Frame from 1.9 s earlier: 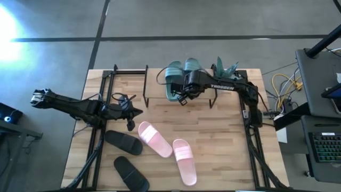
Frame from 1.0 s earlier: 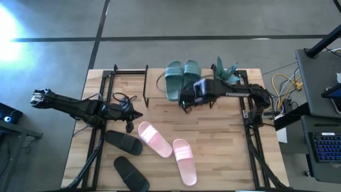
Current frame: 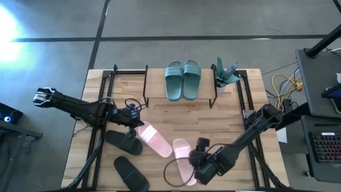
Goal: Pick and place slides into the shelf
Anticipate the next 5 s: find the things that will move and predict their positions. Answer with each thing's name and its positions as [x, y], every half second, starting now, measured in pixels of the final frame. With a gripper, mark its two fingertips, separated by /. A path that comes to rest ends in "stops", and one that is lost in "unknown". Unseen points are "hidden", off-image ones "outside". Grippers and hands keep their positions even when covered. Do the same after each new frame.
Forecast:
pink slide: [185, 162] [185, 162] [186, 160] [190, 147] [195, 135] [200, 128] [201, 126] [198, 124] stops
robot's left gripper: [144, 124]/[144, 124] [144, 124]/[144, 124] [144, 124]/[144, 124] [144, 124]/[144, 124] [144, 124]/[144, 124] [144, 124]/[144, 124] [144, 124]/[144, 124] [144, 124]/[144, 124] [144, 124]/[144, 124] [141, 134]/[141, 134] [139, 145]/[139, 145]
robot's right gripper: [191, 161]/[192, 152] [189, 162]/[189, 153] [187, 157]/[188, 150] [190, 142]/[190, 142] [199, 123]/[200, 123] [207, 114]/[207, 114] [205, 119]/[206, 116] [202, 119]/[205, 115] [206, 128]/[209, 125] [202, 150]/[203, 150] [185, 155]/[185, 155]

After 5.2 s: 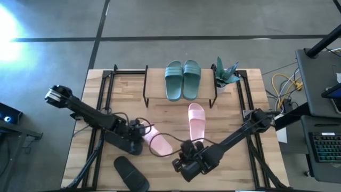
pink slide: [197, 124] [197, 124] [197, 124] [198, 123] [198, 123] [198, 123] [198, 123] [199, 123] [201, 122] [204, 122] [205, 122]
pink slide: [156, 139] [168, 139] [178, 140] [181, 139] [181, 139] [181, 139] [180, 130] [180, 123] [185, 121] [188, 121] [189, 121]
robot's left gripper: [145, 141]/[145, 141] [157, 135]/[157, 135] [169, 136]/[169, 136] [169, 131]/[169, 131] [168, 145]/[168, 145] [173, 141]/[173, 141] [174, 139]/[174, 139] [172, 134]/[172, 134] [178, 123]/[178, 123] [176, 123]/[176, 123] [175, 122]/[175, 122]
robot's right gripper: [179, 153]/[179, 153] [181, 148]/[181, 148] [184, 147]/[184, 146] [186, 154]/[187, 154] [181, 168]/[181, 168] [177, 170]/[178, 170] [180, 152]/[180, 152] [190, 144]/[190, 144] [195, 146]/[196, 146] [211, 155]/[212, 155] [215, 147]/[215, 147]

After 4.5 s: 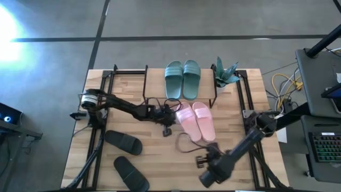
robot's left gripper: [176, 123]/[176, 123] [175, 122]/[175, 122] [180, 117]/[180, 117] [173, 116]/[173, 116] [169, 121]/[169, 121] [165, 122]/[165, 122] [165, 122]/[165, 122] [165, 122]/[165, 122] [166, 123]/[166, 123] [179, 122]/[179, 122] [180, 116]/[180, 116]
robot's right gripper: [211, 155]/[212, 155] [215, 147]/[215, 147] [221, 139]/[221, 138] [228, 142]/[229, 142] [231, 138]/[231, 138] [223, 133]/[223, 133] [218, 128]/[218, 128] [212, 126]/[213, 126] [213, 126]/[213, 126] [214, 128]/[214, 128] [217, 136]/[217, 136]

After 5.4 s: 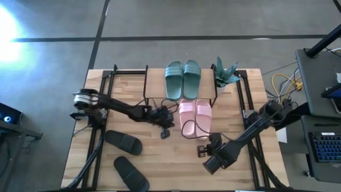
pink slide: [203, 119] [203, 116] [203, 113] stops
pink slide: [188, 116] [188, 116] [188, 115] [187, 114] [186, 107] stops
black slide: [124, 142] [124, 142] [124, 142] [124, 142] [124, 142] [124, 142] [124, 142] [124, 142] [129, 140] [138, 135] [142, 122]
robot's left gripper: [175, 125]/[175, 125] [161, 128]/[161, 128] [159, 128]/[159, 128] [159, 128]/[159, 128] [159, 128]/[159, 128] [146, 133]/[146, 133] [119, 136]/[119, 136] [117, 135]/[119, 139] [125, 142]/[127, 146] [140, 140]/[140, 140] [144, 120]/[145, 120]
robot's right gripper: [209, 148]/[209, 148] [206, 141]/[206, 141] [204, 133]/[204, 133] [191, 139]/[191, 139] [188, 129]/[188, 129] [186, 146]/[186, 146] [189, 154]/[189, 154] [188, 157]/[188, 157] [188, 158]/[188, 157] [188, 158]/[188, 157] [187, 154]/[187, 154]

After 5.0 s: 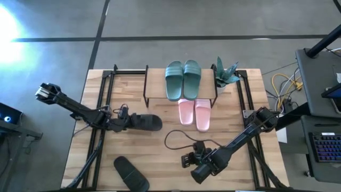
black slide: [142, 122] [145, 123] [147, 130] [144, 128] [147, 130] [147, 130] [148, 128] [148, 127] [150, 127] stops
robot's left gripper: [144, 120]/[145, 120] [149, 123]/[150, 122] [149, 127]/[151, 127] [140, 124]/[143, 126] [134, 123]/[137, 128] [126, 124]/[129, 131] [135, 131]/[137, 138] [137, 122]/[140, 129] [146, 119]/[149, 126] [140, 119]/[143, 127] [135, 129]/[136, 137]
robot's right gripper: [187, 154]/[187, 154] [185, 153]/[185, 153] [185, 153]/[185, 153] [186, 152]/[186, 152] [186, 152]/[186, 152] [186, 152]/[187, 152] [183, 154]/[183, 154] [173, 149]/[173, 149] [169, 144]/[169, 144] [168, 145]/[168, 144] [156, 150]/[156, 149]

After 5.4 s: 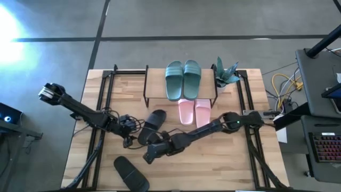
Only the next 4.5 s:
black slide: [152, 127] [153, 127] [154, 123] [154, 119] stops
robot's left gripper: [136, 131]/[138, 138] [140, 131]/[141, 138] [142, 125]/[144, 132] [143, 123]/[145, 130] [143, 124]/[145, 131] [130, 150]/[128, 154] [125, 158]/[125, 161] [126, 170]/[126, 175] [133, 176]/[134, 180] [135, 178]/[135, 181]
robot's right gripper: [149, 146]/[149, 146] [152, 135]/[152, 135] [152, 122]/[152, 122] [152, 118]/[152, 118] [152, 132]/[152, 132] [153, 148]/[153, 148] [154, 156]/[156, 154] [160, 160]/[164, 156] [167, 155]/[172, 151] [178, 151]/[183, 149]

